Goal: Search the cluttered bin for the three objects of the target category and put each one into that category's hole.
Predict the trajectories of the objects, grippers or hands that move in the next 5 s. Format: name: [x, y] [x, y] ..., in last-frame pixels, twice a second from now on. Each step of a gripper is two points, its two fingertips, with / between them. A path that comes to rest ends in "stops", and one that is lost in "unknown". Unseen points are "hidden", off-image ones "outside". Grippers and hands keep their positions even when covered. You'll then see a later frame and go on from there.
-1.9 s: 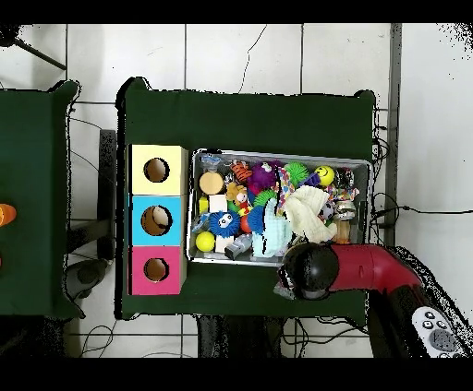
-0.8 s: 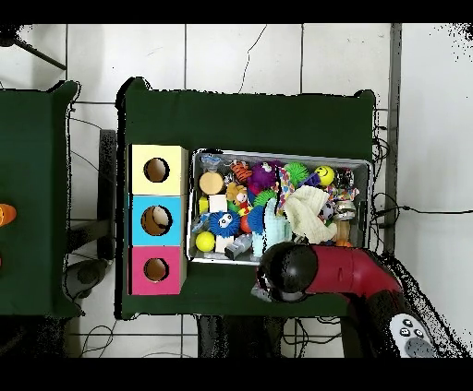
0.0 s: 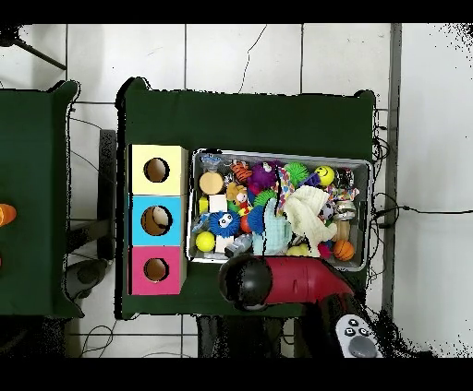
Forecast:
gripper: [249, 280]/[252, 280] [238, 281]/[241, 280] [224, 282]/[227, 281] [210, 282]/[213, 281] [199, 282]/[202, 281] [189, 284]/[191, 284] [188, 285]/[189, 285] [212, 281]/[214, 281] [243, 282]/[245, 281] [239, 269]/[240, 269] [218, 271]/[220, 270]

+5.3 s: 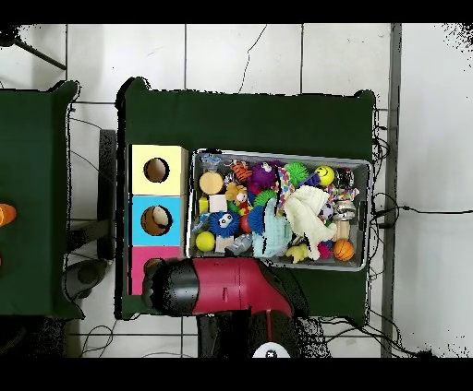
gripper: [209, 274]/[210, 274] [199, 265]/[200, 264] [184, 250]/[185, 250] [163, 248]/[164, 248] [152, 248]/[154, 247] [161, 247]/[162, 247] [163, 247]/[165, 246] [159, 244]/[161, 244] [156, 234]/[157, 233] [156, 218]/[157, 218] [159, 211]/[160, 211]

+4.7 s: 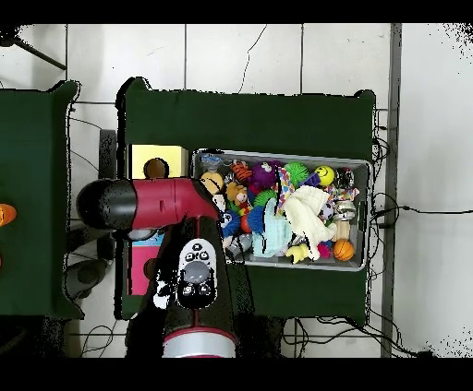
gripper: [157, 216]/[158, 215] [161, 211]/[162, 210] stops

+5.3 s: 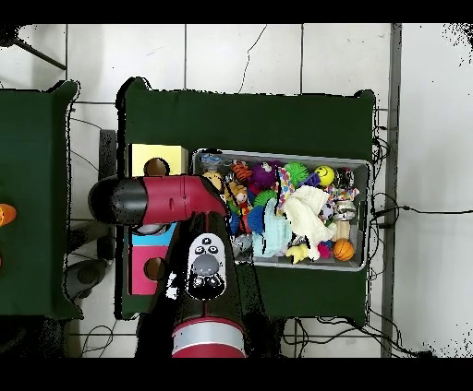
gripper: [163, 208]/[165, 208] [163, 208]/[165, 208] [151, 211]/[166, 207] [151, 211]/[166, 207] [151, 212]/[166, 208] [153, 216]/[169, 212] [157, 210]/[174, 207] [197, 218]/[214, 216] [235, 221]/[250, 221] [217, 237]/[231, 235] [208, 245]/[221, 242]

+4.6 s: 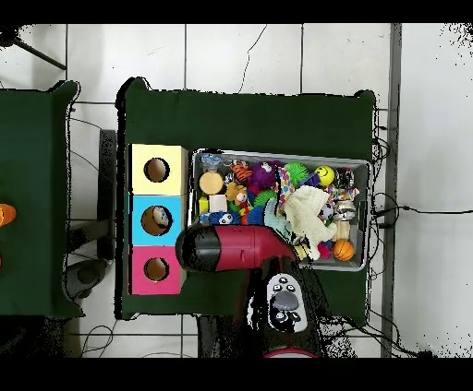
gripper: [214, 238]/[228, 236] [208, 245]/[221, 242] [207, 246]/[220, 243] [207, 240]/[220, 237] [202, 222]/[215, 218] [193, 193]/[206, 189] [195, 164]/[208, 160] [204, 162]/[218, 159] [220, 167]/[234, 165] [203, 166]/[217, 163] [197, 165]/[210, 162]

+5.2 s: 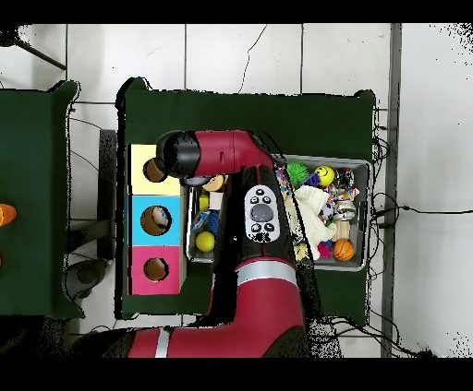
gripper: [198, 165]/[211, 162] [200, 161]/[214, 158] [201, 159]/[214, 156] [200, 159]/[214, 156] [199, 162]/[213, 159] [216, 153]/[231, 151] [232, 153]/[247, 151] [218, 155]/[232, 152] [214, 157]/[229, 154] [220, 156]/[234, 153] [221, 154]/[235, 151]

